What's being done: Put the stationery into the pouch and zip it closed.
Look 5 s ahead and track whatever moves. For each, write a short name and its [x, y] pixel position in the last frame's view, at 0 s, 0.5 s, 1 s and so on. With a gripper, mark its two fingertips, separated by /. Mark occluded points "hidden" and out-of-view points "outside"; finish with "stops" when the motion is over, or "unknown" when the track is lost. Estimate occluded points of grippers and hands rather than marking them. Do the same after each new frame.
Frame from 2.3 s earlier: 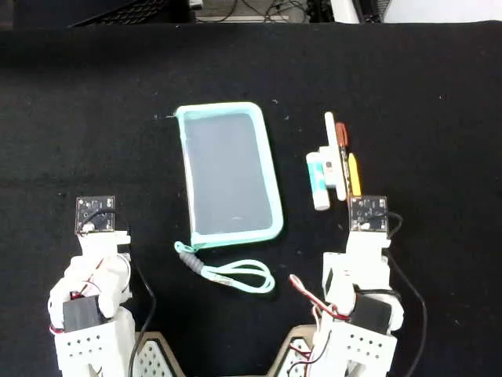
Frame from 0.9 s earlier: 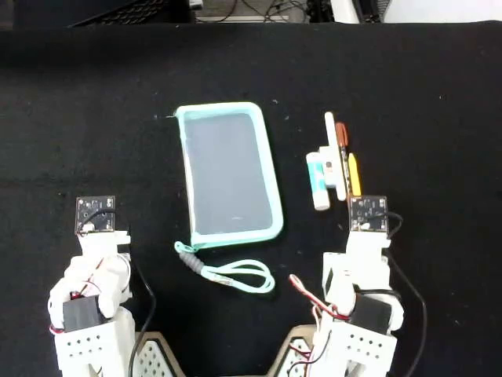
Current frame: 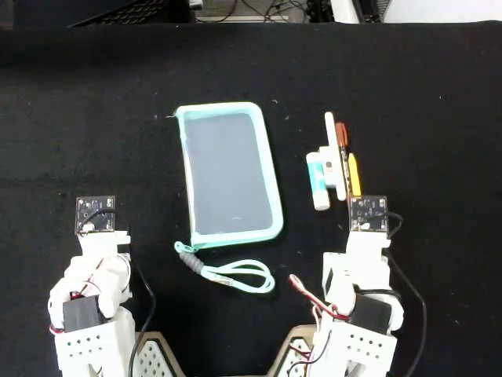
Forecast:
right gripper: [355, 220]/[361, 220] [326, 219]/[333, 218] [247, 247]/[253, 243] [234, 242]/[249, 228] [228, 237]/[247, 221] [225, 236]/[246, 220] [232, 252]/[254, 233] [239, 253]/[263, 235] [247, 259]/[271, 241] [254, 268]/[278, 248] [265, 261]/[283, 246]

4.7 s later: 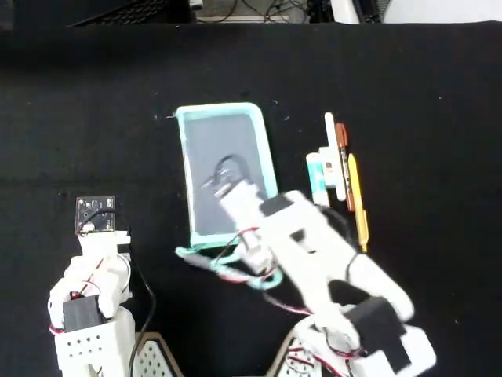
mint green mesh zipper pouch: [229, 174] [230, 170] [231, 168] [231, 166] [228, 165] [233, 167] [233, 167] [233, 167] [236, 167] [246, 166] hidden
left gripper: [109, 220]/[115, 220] [109, 220]/[115, 220] [109, 220]/[115, 220] [109, 220]/[115, 220] [109, 220]/[115, 220] [109, 220]/[115, 220] [109, 220]/[115, 220] [109, 220]/[115, 220] [109, 219]/[115, 219] [107, 210]/[117, 212] [102, 193]/[125, 197]
right gripper: [257, 271]/[282, 251] [270, 254]/[283, 243] [257, 251]/[264, 244] [246, 246]/[252, 239] [242, 238]/[247, 231] [255, 249]/[260, 242] [246, 256]/[251, 249] [243, 248]/[249, 241] [243, 235]/[249, 228] [251, 225]/[256, 219] [230, 215]/[235, 208]

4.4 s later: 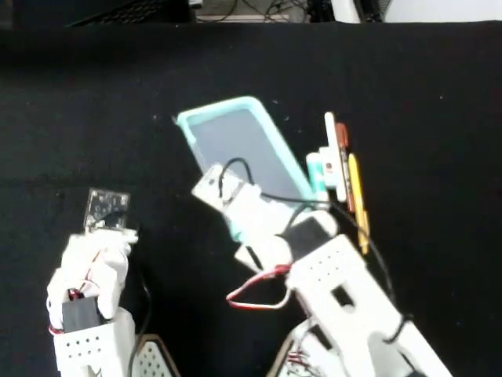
mint green mesh zipper pouch: [246, 166] hidden hidden hidden [208, 181] [208, 181] [208, 181] [208, 178] [207, 179] [211, 181] [189, 170]
left gripper: [108, 214]/[115, 215] [103, 196]/[123, 200] [97, 179]/[131, 184] [103, 173]/[145, 180] [120, 182]/[164, 191] [124, 186]/[172, 196] [128, 187]/[177, 198] [139, 186]/[187, 197] [134, 185]/[176, 195] [140, 181]/[144, 182] [114, 177]/[119, 179]
right gripper: [255, 227]/[260, 221] [234, 217]/[239, 210] [214, 206]/[218, 200] [200, 200]/[203, 193] [197, 200]/[200, 193] [197, 200]/[200, 193] [197, 200]/[200, 193] [198, 198]/[201, 191] [198, 199]/[201, 192] [204, 193]/[208, 187] [265, 160]/[271, 155]

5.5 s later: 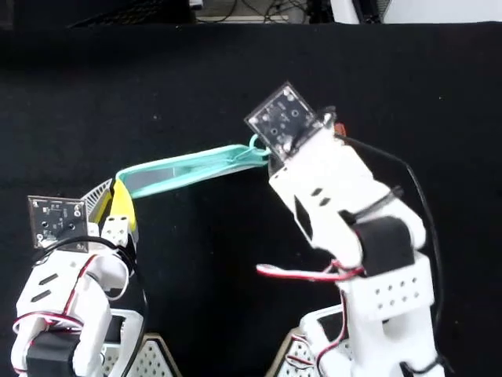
mint green mesh zipper pouch: [193, 170] [200, 173] [207, 176] [209, 176] [205, 177] [202, 176] [180, 172] [176, 173] [177, 170] stops
teal and white glue stick: hidden hidden hidden hidden hidden [318, 181] [318, 181] [318, 181] [318, 181] hidden [311, 207]
white eraser: hidden hidden hidden hidden [329, 167] [329, 167] hidden hidden hidden hidden [325, 157]
left gripper: [113, 177]/[118, 179] [124, 181]/[139, 184] [136, 184]/[160, 189] [142, 185]/[166, 196] [142, 185]/[155, 193] [141, 185]/[149, 192] [119, 182]/[128, 188] stops
right gripper: [276, 156]/[282, 152] [275, 161]/[280, 156] [274, 166]/[279, 161] [274, 166]/[279, 161] [267, 174]/[284, 160] [271, 196]/[303, 169] [299, 182]/[333, 164] [315, 183]/[343, 174] [312, 174]/[339, 167] [303, 177]/[326, 167] [303, 193]/[325, 185]

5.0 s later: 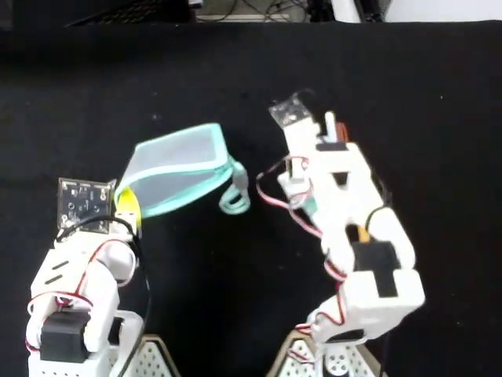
teal and white glue stick: [311, 207] [309, 212] [306, 217] [308, 218] [309, 219] [308, 219] [308, 218] [305, 214] hidden [242, 188] [219, 189]
right gripper: [303, 193]/[325, 185] [298, 199]/[320, 189] [293, 206]/[315, 193] [304, 212]/[323, 200] [304, 216]/[323, 205] [300, 213]/[318, 202] [295, 208]/[313, 198] [292, 203]/[310, 193] [296, 170]/[316, 161] [214, 174]/[231, 151] [192, 180]/[207, 158]

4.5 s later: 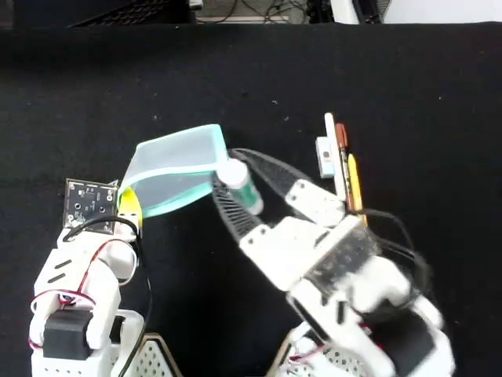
mint green mesh zipper pouch: [177, 169] [182, 175] [187, 181] [190, 185] [182, 183] [178, 175] [181, 158] [182, 149] [183, 151] [183, 153] [184, 155]
teal and white glue stick: [242, 188] [219, 189] [196, 190] [174, 190] [155, 186] [145, 179] [148, 169] [150, 164] [152, 166] [154, 168] [155, 170]
left gripper: [120, 180]/[129, 187] [124, 184]/[133, 191] [128, 188]/[136, 195] [129, 189]/[138, 196] [122, 179]/[130, 185] [119, 166]/[128, 170] [125, 147]/[133, 151] [128, 136]/[136, 140] [128, 138]/[136, 142] stops
right gripper: [214, 174]/[231, 151] [192, 180]/[207, 158] [170, 187]/[184, 165] [157, 191]/[171, 167] [180, 182]/[202, 147] [216, 172]/[245, 137] [272, 160]/[306, 143] [307, 155]/[343, 149] [311, 160]/[342, 154] [315, 165]/[341, 158] [311, 184]/[334, 178]

